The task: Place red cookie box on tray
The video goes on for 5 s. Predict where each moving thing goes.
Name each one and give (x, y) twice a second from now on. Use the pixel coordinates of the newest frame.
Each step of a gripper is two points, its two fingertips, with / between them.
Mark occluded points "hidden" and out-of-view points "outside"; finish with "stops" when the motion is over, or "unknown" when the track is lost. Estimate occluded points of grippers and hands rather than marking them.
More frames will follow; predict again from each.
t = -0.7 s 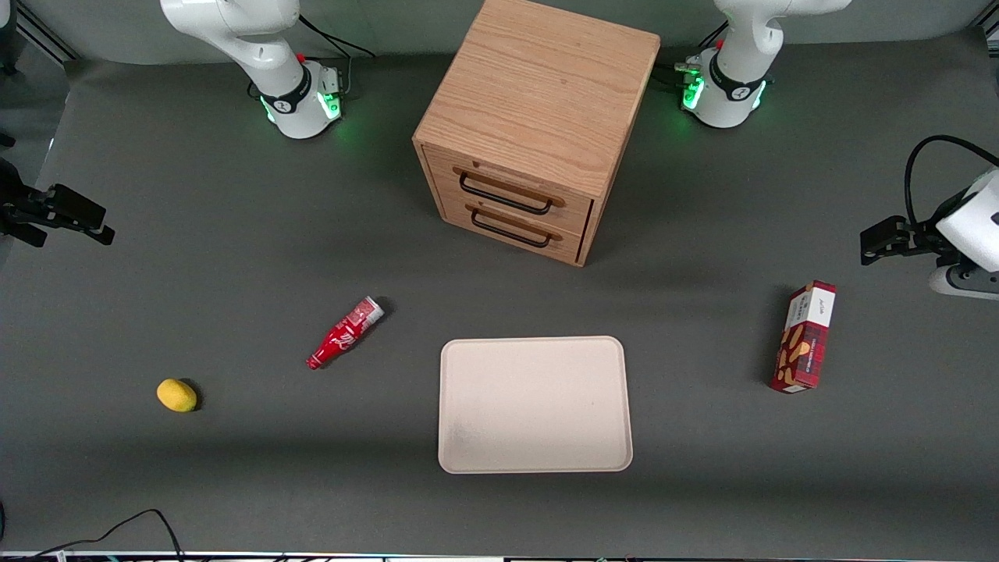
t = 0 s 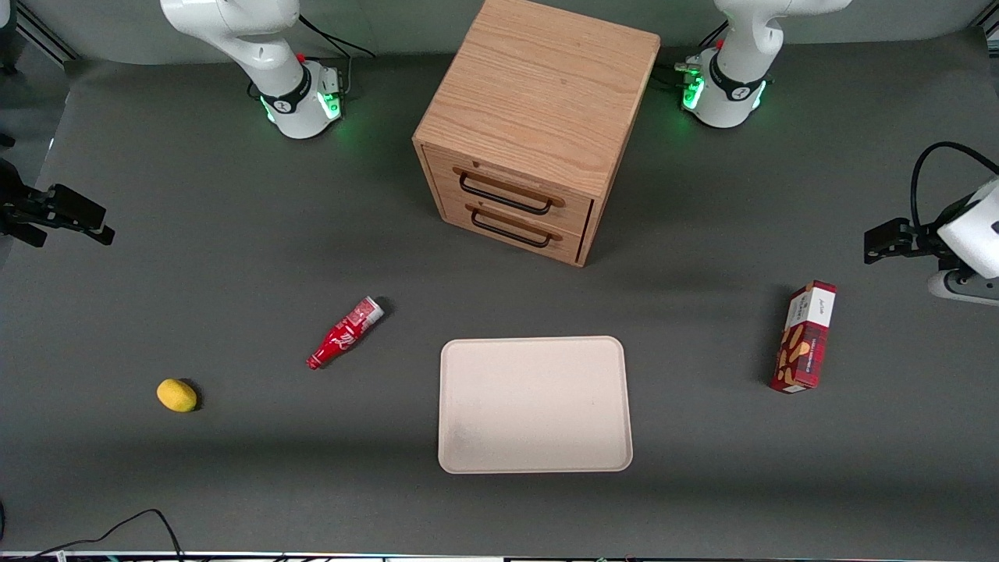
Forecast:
red cookie box: (804, 337) (804, 337) (804, 337) (804, 337) (804, 337) (804, 337) (807, 334) (845, 304) (869, 279) (760, 315) (643, 369)
gripper: (868, 258)/(937, 268) (844, 267)/(904, 280) (820, 300)/(871, 314) (797, 324)/(844, 339) (787, 332)/(832, 346) (791, 335)/(822, 345) (796, 338)/(814, 344) (839, 306)/(861, 313) (879, 269)/(905, 277) (747, 315)/(771, 320) (613, 384)/(634, 385)

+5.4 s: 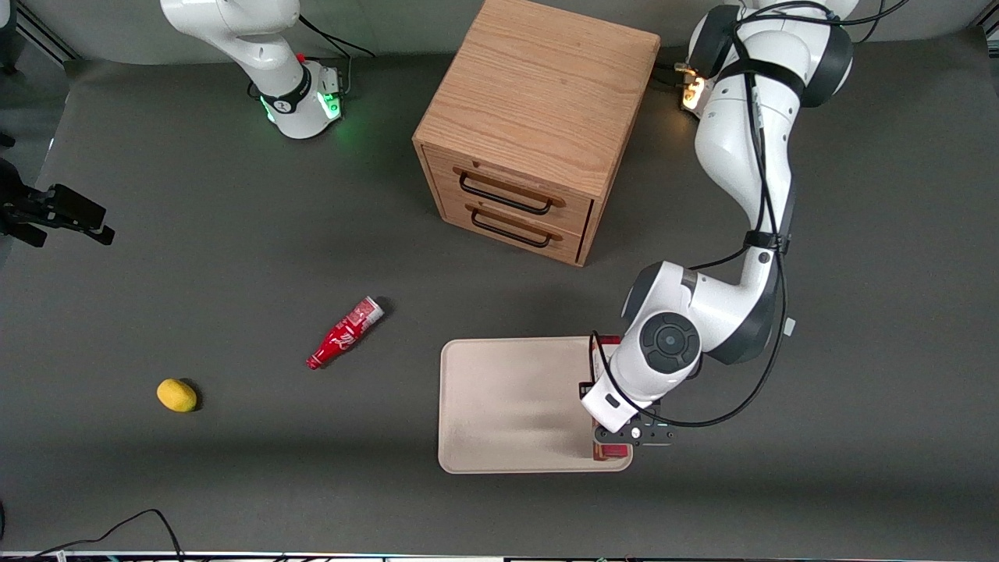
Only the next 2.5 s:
gripper: (600, 402)/(618, 402) (596, 405)/(614, 406) (591, 407)/(619, 408) (593, 390)/(641, 391) (707, 348)/(767, 352) (840, 272)/(905, 279)

